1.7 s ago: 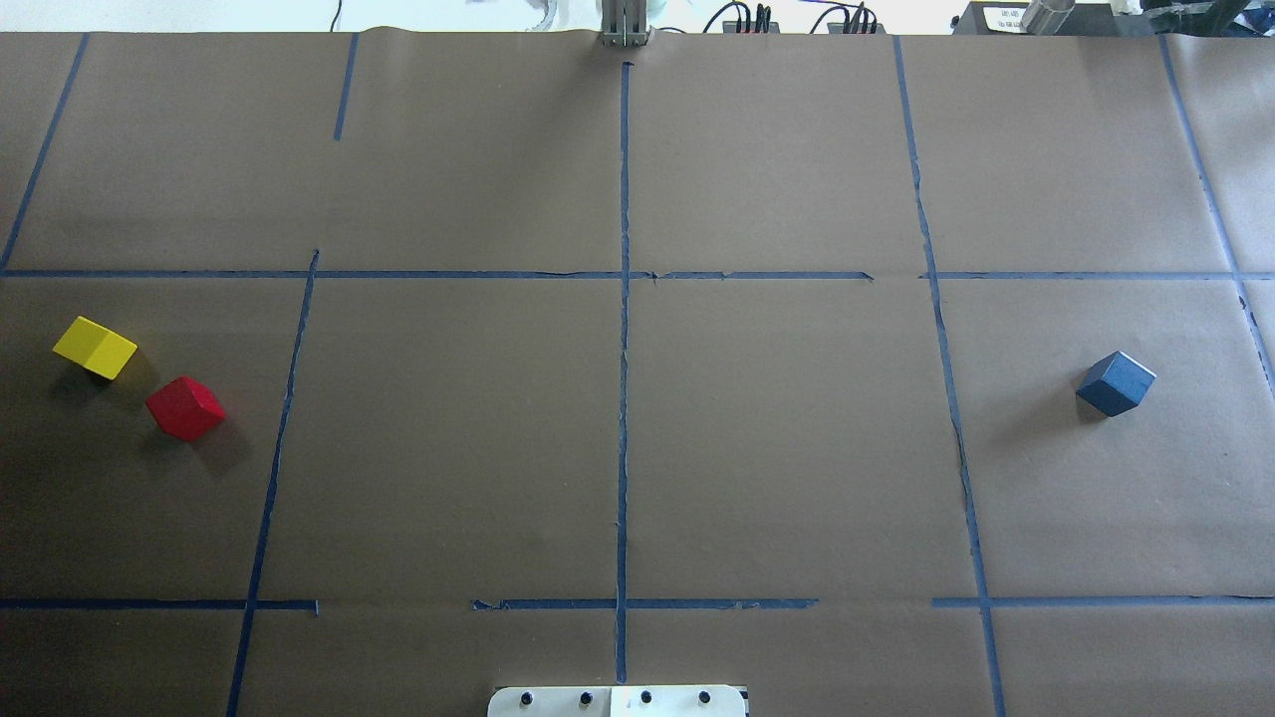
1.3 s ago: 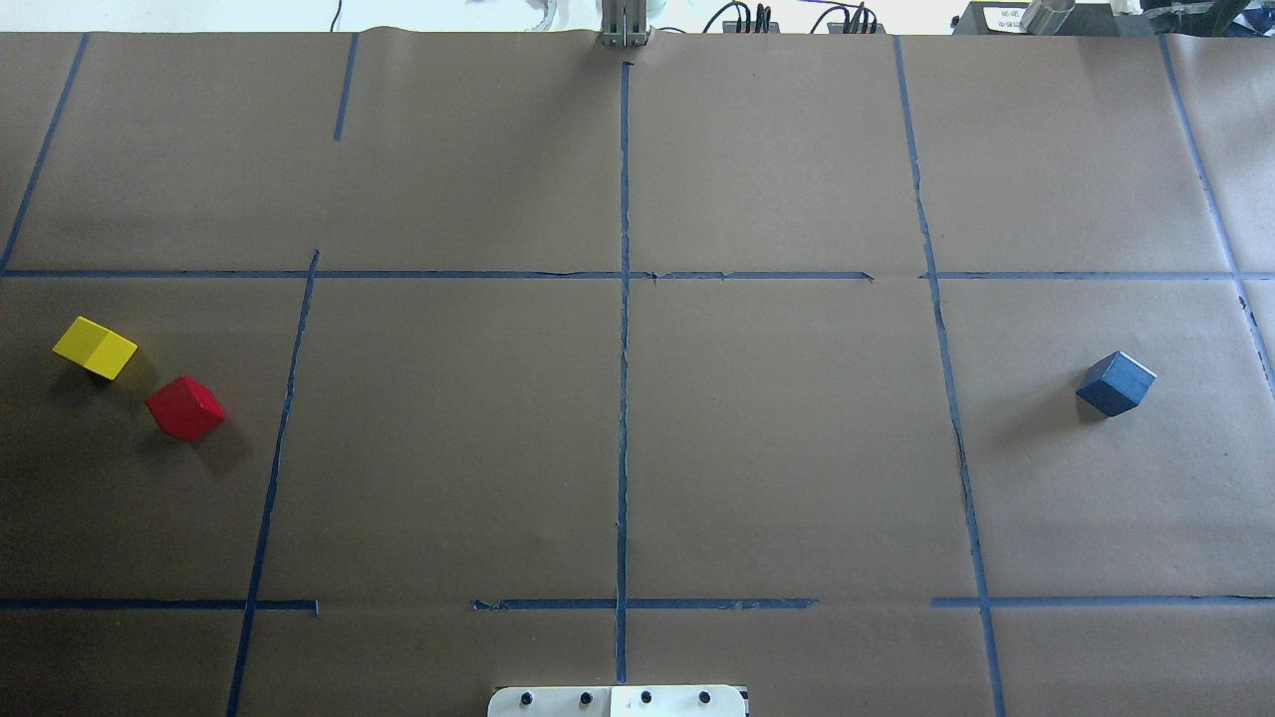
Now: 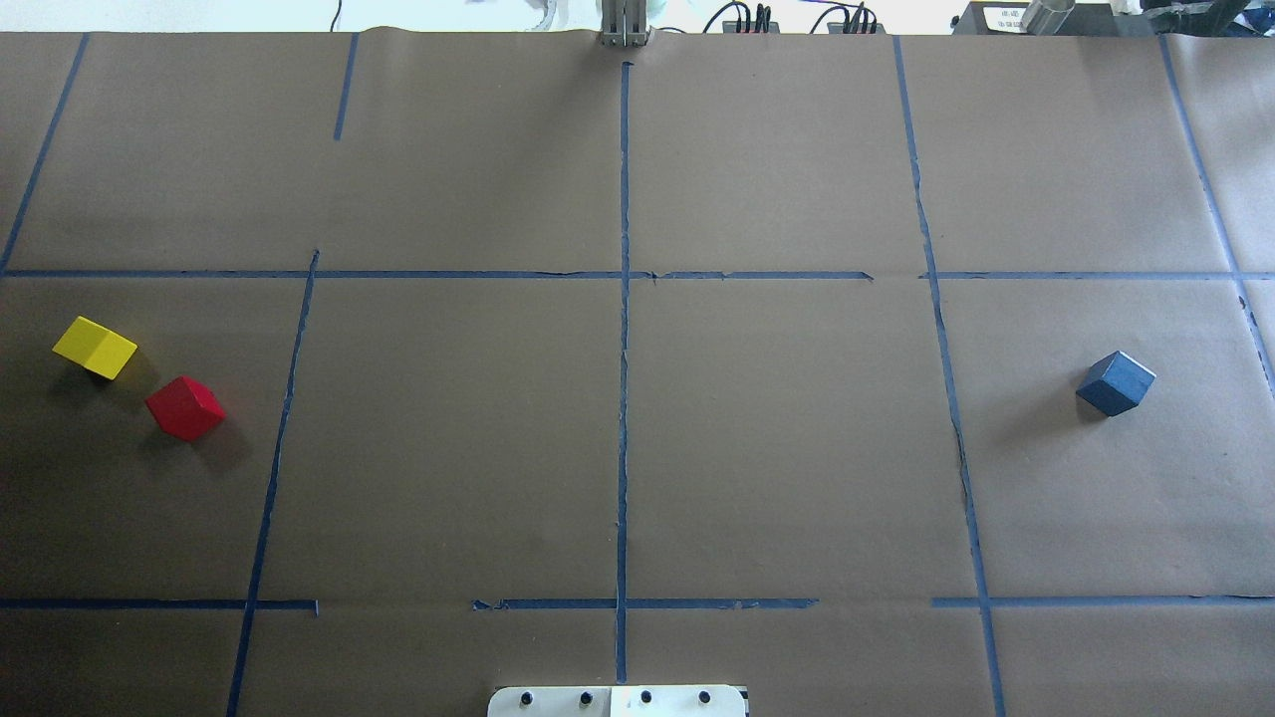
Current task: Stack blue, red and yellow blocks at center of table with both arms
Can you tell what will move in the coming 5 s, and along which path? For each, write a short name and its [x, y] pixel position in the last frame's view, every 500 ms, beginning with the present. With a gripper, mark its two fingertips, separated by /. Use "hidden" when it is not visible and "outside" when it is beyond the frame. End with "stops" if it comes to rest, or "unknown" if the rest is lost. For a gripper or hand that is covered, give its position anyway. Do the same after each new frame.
blue block: [1116, 382] [1116, 382] [1116, 382] [1116, 382] [1116, 382] [1116, 382] [1116, 382] [1080, 349] [974, 314] [793, 323] [687, 345]
robot's right gripper: outside [1188, 338]/[1272, 350] [1151, 343]/[1231, 367] [1110, 354]/[1185, 384] [1098, 368]/[1173, 399] [1089, 375]/[1162, 405] [1086, 374]/[1156, 402] [1088, 368]/[1130, 385] [948, 291]/[990, 307] [761, 327]/[804, 338] [631, 344]/[674, 355]

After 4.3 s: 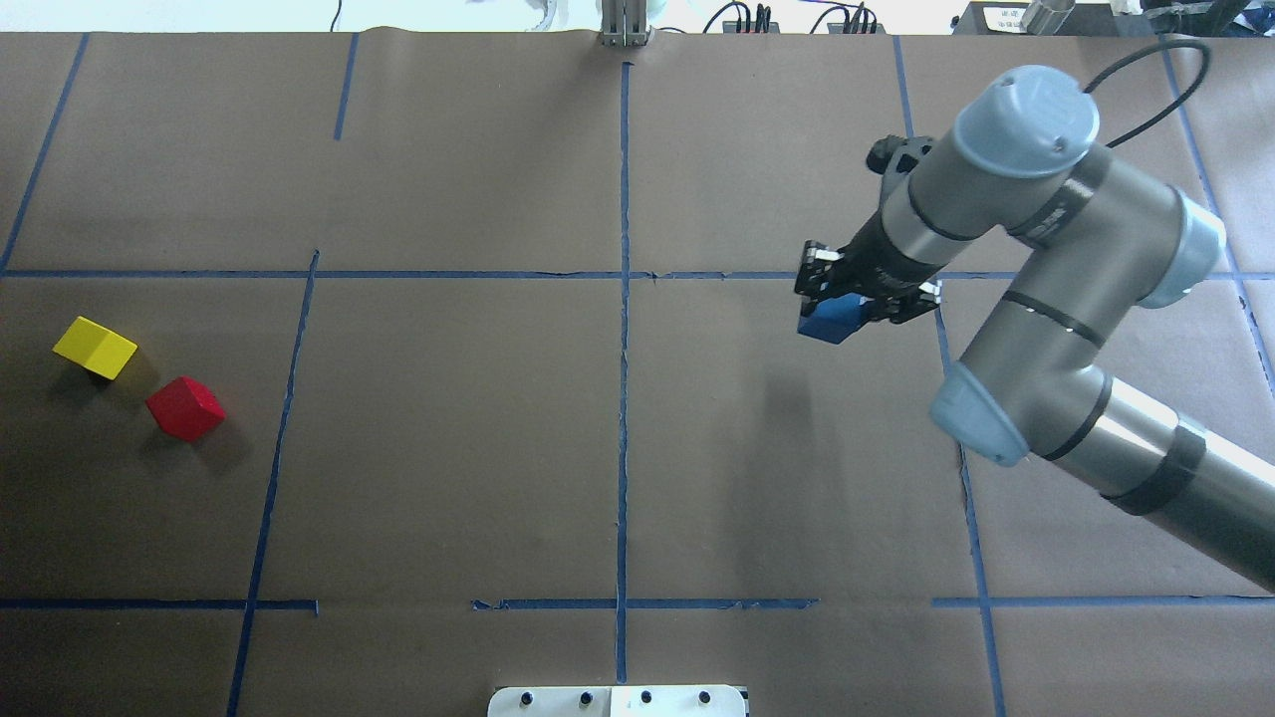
blue block: [835, 313] [709, 343] [642, 349] [620, 361] stops
robot's left gripper: outside outside outside outside outside outside outside/[19, 360] [65, 400]/[147, 376] [103, 422]/[180, 380] [129, 429]/[200, 383] [145, 431]/[215, 386]
robot's right gripper: [813, 309]/[855, 322] [665, 342]/[708, 353] [602, 347]/[643, 356] [603, 358]/[644, 365] [606, 361]/[658, 367] [597, 322]/[674, 329] [689, 275]/[769, 287] [753, 277]/[832, 287] [767, 290]/[846, 297] [817, 253]/[898, 265] [849, 249]/[931, 262]

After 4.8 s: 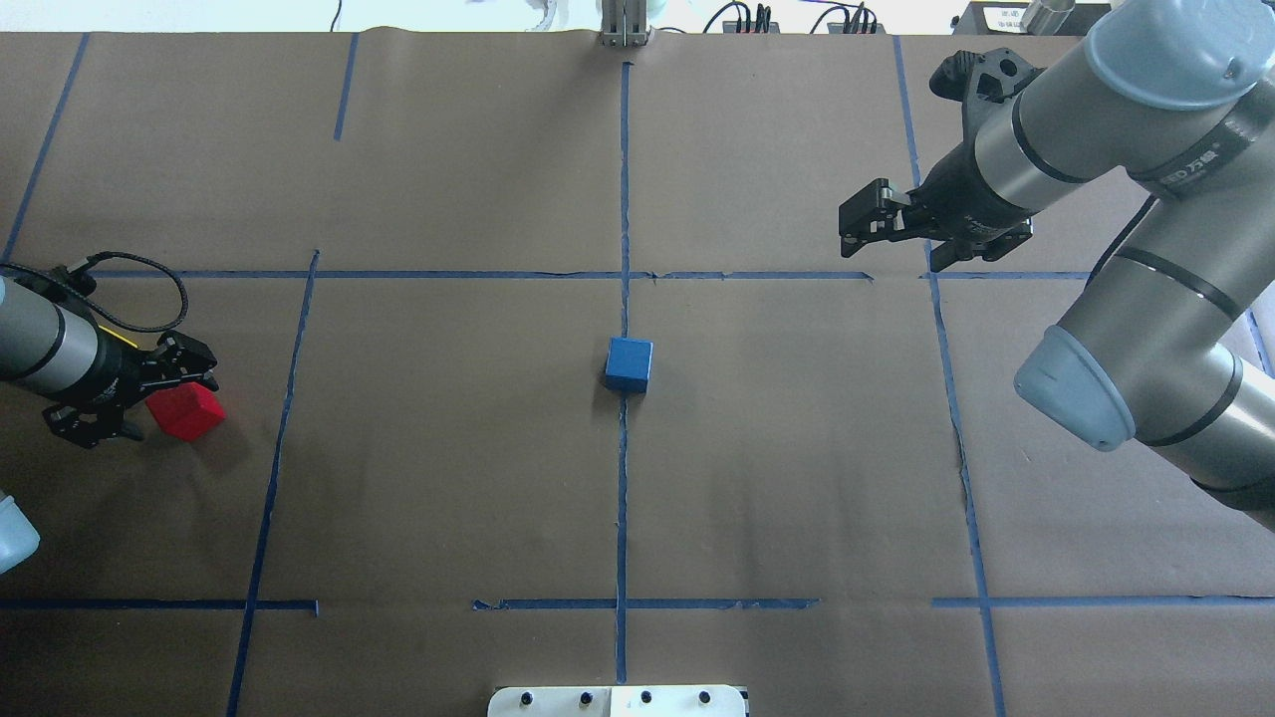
red block: [185, 408] [185, 408] [257, 377] [410, 374] [552, 378] [610, 365] [626, 352] stops
robot's left gripper: [143, 431]/[212, 386] [159, 425]/[222, 385] [216, 400]/[256, 375] [398, 385]/[440, 366] [548, 387]/[594, 380] [588, 367]/[634, 365] [612, 351]/[657, 350] [610, 348]/[655, 349] [607, 344]/[652, 345] [596, 343]/[661, 345] [576, 318]/[656, 318]
robot's right gripper: [846, 249]/[928, 262] [851, 248]/[932, 261] [863, 250]/[945, 263] [970, 238]/[1052, 245] [1047, 233]/[1128, 235] [1060, 238]/[1142, 239] stops

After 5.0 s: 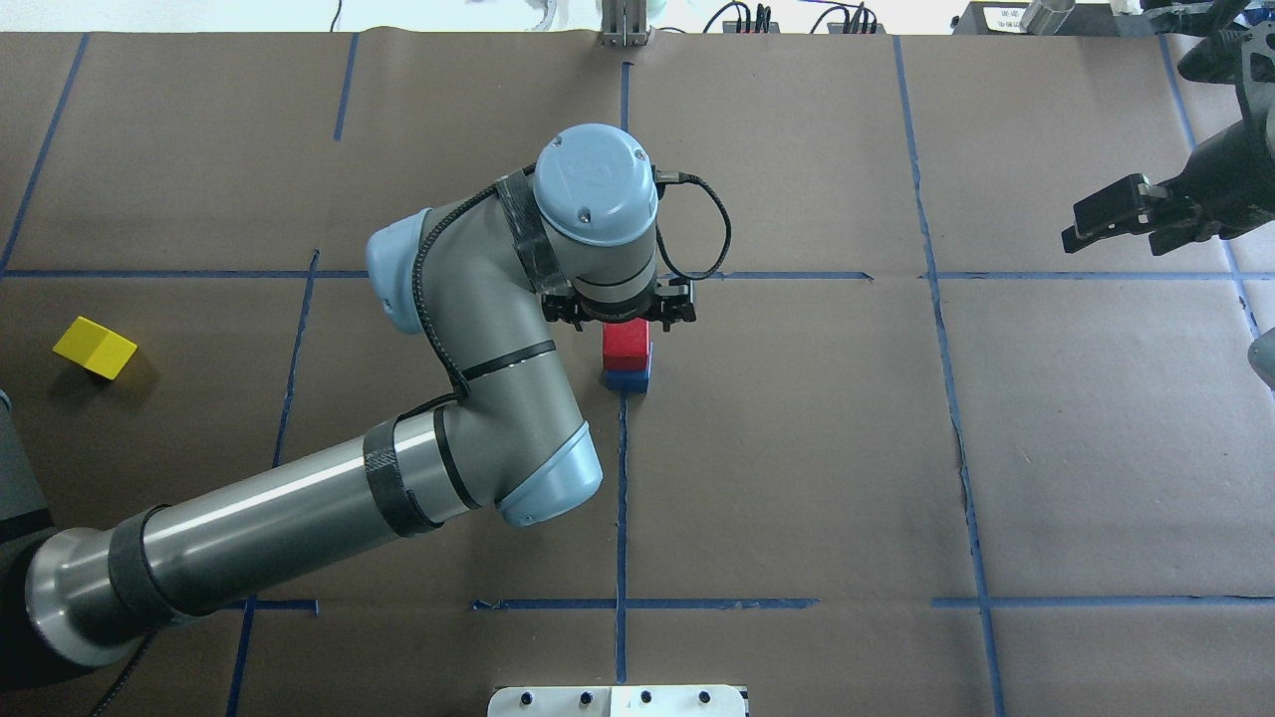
yellow block: [96, 347] [96, 347] [96, 347] [96, 347] [96, 347] [96, 347] [96, 347] [126, 332] [157, 318] [244, 316] [444, 339]
robot's left gripper: [576, 318]/[656, 318] [428, 273]/[508, 283] [193, 268]/[262, 295] [38, 291]/[103, 319] [18, 311]/[85, 333] [40, 318]/[105, 341] [69, 337]/[131, 362] [72, 340]/[131, 366] [102, 336]/[141, 352] [243, 297]/[283, 302] [470, 331]/[518, 330]

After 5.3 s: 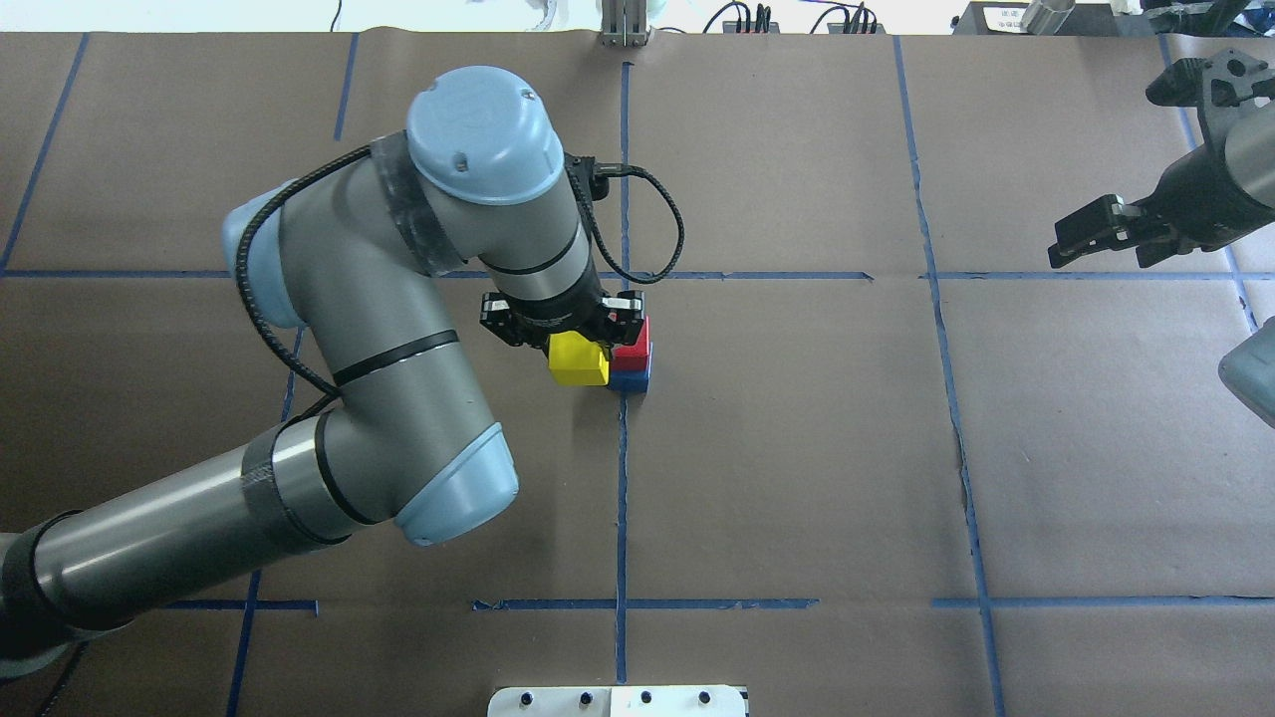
yellow block: [578, 354] [614, 338] [622, 331] stops
robot's left gripper: [555, 351]/[606, 351] [595, 336]/[644, 336] [601, 330]/[649, 331] [603, 328]/[651, 329] [602, 325]/[649, 326] [599, 324]/[654, 325] [592, 306]/[676, 307] [492, 263]/[580, 263] [224, 264]/[307, 284] outside/[11, 289] outside
robot's right gripper: [1054, 259]/[1137, 258] [1054, 259]/[1136, 258] [1054, 259]/[1136, 258] [1054, 259]/[1137, 258] [1054, 259]/[1136, 258] [1054, 259]/[1136, 258] [1055, 260]/[1137, 259] [1087, 250]/[1170, 249] [1190, 268]/[1273, 261] outside outside

